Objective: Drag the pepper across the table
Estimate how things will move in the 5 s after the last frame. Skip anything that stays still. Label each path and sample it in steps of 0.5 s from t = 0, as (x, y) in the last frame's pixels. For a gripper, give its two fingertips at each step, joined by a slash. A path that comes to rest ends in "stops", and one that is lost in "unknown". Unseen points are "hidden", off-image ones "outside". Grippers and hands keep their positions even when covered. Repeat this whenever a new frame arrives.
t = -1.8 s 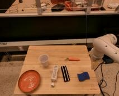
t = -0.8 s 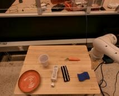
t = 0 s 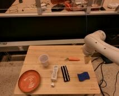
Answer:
robot's right gripper: (85, 64)/(80, 51) (83, 62)/(78, 50) (83, 61)/(78, 49) (82, 60)/(77, 49) (82, 59)/(76, 48) (82, 59)/(76, 48) (82, 59)/(76, 48) (81, 59)/(75, 49) (81, 59)/(75, 49) (81, 60)/(74, 50) (80, 60)/(73, 50)

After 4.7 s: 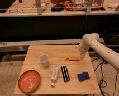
robot's right gripper: (80, 60)/(74, 50) (79, 60)/(73, 50) (78, 60)/(72, 51) (78, 61)/(71, 52) (77, 61)/(71, 52) (77, 61)/(70, 53) (77, 61)/(70, 53) (77, 62)/(70, 53) (77, 62)/(69, 54) (77, 62)/(69, 55) (77, 63)/(69, 55)

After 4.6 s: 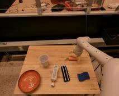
orange toy carrot: (73, 59) (73, 59) (73, 59) (72, 59) (71, 60) (70, 60) (70, 62) (69, 63) stops
robot's right gripper: (77, 63)/(69, 55) (77, 63)/(69, 55) (76, 63)/(68, 56) (76, 63)/(68, 56) (73, 61)/(69, 58) (71, 61)/(70, 60) (71, 62)/(70, 62) (70, 63)/(69, 62) stops

